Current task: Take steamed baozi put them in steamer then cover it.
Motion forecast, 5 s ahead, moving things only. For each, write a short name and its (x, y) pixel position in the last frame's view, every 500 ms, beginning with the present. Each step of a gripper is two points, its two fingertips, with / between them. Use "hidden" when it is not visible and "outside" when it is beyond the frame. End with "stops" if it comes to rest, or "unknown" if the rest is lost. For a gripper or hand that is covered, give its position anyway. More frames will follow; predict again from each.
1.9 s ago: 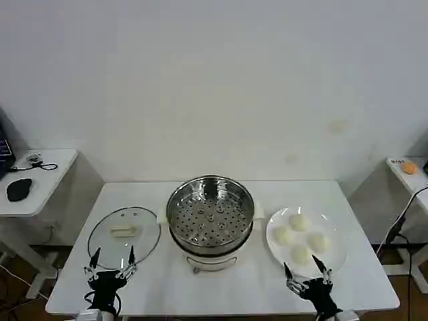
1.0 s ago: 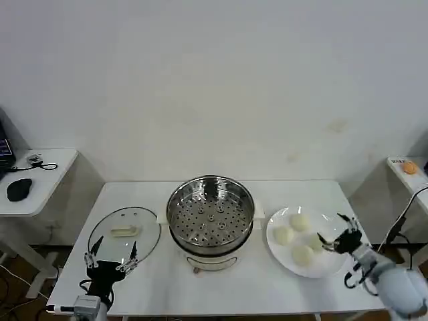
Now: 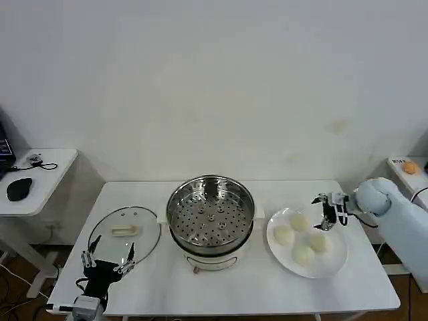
white baozi: (300, 222) (300, 222) (300, 222) (304, 217) (298, 193) (263, 177) (227, 184) (210, 194) (206, 198) stops
robot's left gripper: (106, 233)/(134, 240) (106, 232)/(135, 239) (104, 234)/(133, 240) (103, 234)/(132, 240) (100, 236)/(128, 243) (100, 237)/(128, 241) (95, 236)/(123, 238) (93, 237)/(121, 237) (93, 236)/(121, 236) (93, 233)/(122, 234) (102, 229)/(130, 231)
robot's right gripper: (309, 229)/(307, 209) (303, 232)/(300, 214) (303, 231)/(301, 219) (306, 226)/(304, 214) (304, 194)/(301, 181) (256, 182)/(252, 167) (225, 195)/(216, 182) (213, 203)/(201, 194) (214, 205)/(199, 197) (214, 196)/(195, 185) (253, 191)/(238, 173)

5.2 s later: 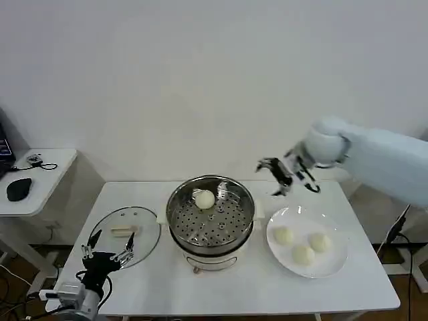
white baozi: (284, 235) (284, 235) (284, 235) (284, 235) (284, 235) (287, 231) (290, 216) (270, 196) (227, 179) (210, 197) (193, 214)
robot's left gripper: (104, 227)/(132, 230) (104, 223)/(132, 226) (95, 223)/(124, 226) (91, 221)/(121, 225) (92, 220)/(122, 224) (93, 220)/(123, 223) (96, 219)/(126, 223) (97, 217)/(127, 221) (91, 215)/(121, 219) (88, 216)/(118, 219) (86, 217)/(116, 219)
robot's right gripper: (277, 201)/(264, 180) (302, 233)/(294, 211) (297, 245)/(290, 224) (288, 249)/(283, 228) (286, 248)/(281, 232) (289, 240)/(285, 225) (296, 225)/(293, 210) (273, 197)/(271, 180) (223, 190)/(222, 173) (195, 212)/(194, 196) (190, 227)/(189, 211)

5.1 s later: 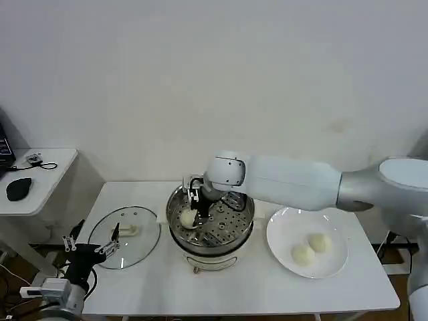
white baozi: (302, 254) (302, 254) (302, 254) (302, 254) (302, 254) (302, 254) (302, 254) (302, 254) (301, 240) (299, 204) (260, 179)
robot's left gripper: (87, 217)/(117, 219) (88, 217)/(119, 220) (96, 214)/(126, 217) (106, 213)/(135, 218) (110, 219)/(139, 223) (106, 221)/(135, 225) (107, 222)/(136, 225) (108, 222)/(136, 225) (107, 220)/(135, 223) (105, 222)/(132, 225) (102, 222)/(130, 225)
robot's right gripper: (190, 228)/(188, 213) (189, 225)/(187, 203) (226, 207)/(221, 184) (292, 222)/(285, 197) (322, 263)/(313, 239) (315, 265)/(307, 243) (307, 269)/(300, 247) (304, 265)/(299, 249) (309, 258)/(303, 241) (305, 214)/(300, 198) (259, 184)/(253, 167)

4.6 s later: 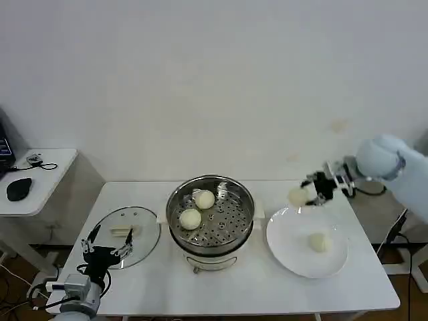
white baozi: (299, 197) (251, 175) (218, 203) (215, 222) (215, 231) (216, 233) stops
robot's left gripper: (104, 222)/(131, 225) (103, 222)/(131, 224) (102, 222)/(130, 225) (100, 223)/(128, 225) (101, 223)/(129, 225) (101, 223)/(129, 225) (101, 221)/(129, 224) (108, 219)/(136, 222) (111, 216)/(138, 219) (109, 217)/(137, 220) (108, 218)/(135, 222)
robot's right gripper: (300, 203)/(295, 187) (249, 187)/(242, 171) (222, 215)/(211, 200) (221, 234)/(207, 222) (224, 240)/(209, 228) (228, 240)/(208, 226) (231, 215)/(214, 198) (272, 200)/(263, 179) (318, 221)/(310, 199) (329, 246)/(321, 225) (329, 255)/(320, 235)

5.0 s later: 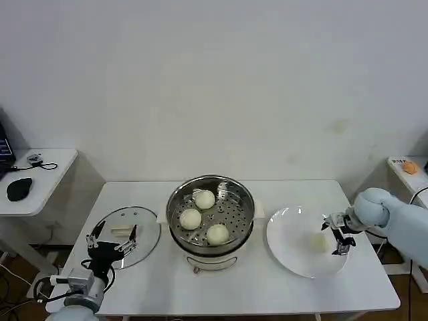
white baozi: (320, 242) (320, 242) (322, 241) (298, 203) (264, 181) (233, 192) (230, 206) (230, 208) stops
robot's left gripper: (108, 218)/(135, 222) (107, 219)/(134, 222) (105, 219)/(132, 222) (108, 216)/(135, 219) (107, 215)/(134, 219) (100, 216)/(128, 218) (96, 216)/(124, 218) (95, 216)/(123, 219) (98, 216)/(126, 218) (98, 216)/(126, 219) (100, 218)/(128, 223)
robot's right gripper: (329, 255)/(320, 235) (324, 255)/(317, 237) (325, 252)/(319, 236) (314, 217)/(310, 200) (258, 186)/(256, 168) (233, 205)/(231, 187) (231, 218)/(229, 201) (231, 220)/(229, 199) (233, 209)/(233, 187) (219, 175)/(230, 154) (276, 157)/(300, 149)

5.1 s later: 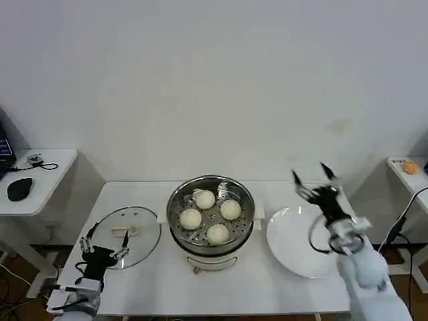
glass lid with cream handle: (124, 237) (124, 237) (124, 237) (124, 237) (125, 235) (128, 235) (112, 223) (133, 214) (154, 206) (175, 198) (191, 202)
robot's left gripper: (101, 221)/(128, 227) (113, 227)/(131, 240) (117, 218)/(127, 232) (116, 213)/(124, 226) (124, 217)/(124, 217) (129, 217)/(129, 217) (115, 207)/(115, 207) (99, 185)/(99, 185) (144, 177)/(144, 177) (177, 177)/(177, 177) (197, 180)/(197, 180)
robot's right gripper: (296, 166)/(321, 160) (346, 206)/(374, 207) (356, 226)/(386, 227) (354, 231)/(383, 233) (342, 235)/(370, 236) (332, 236)/(359, 236) (325, 241)/(351, 240) (317, 247)/(343, 246) (313, 250)/(339, 249) (308, 256)/(333, 254) (303, 258)/(328, 256)

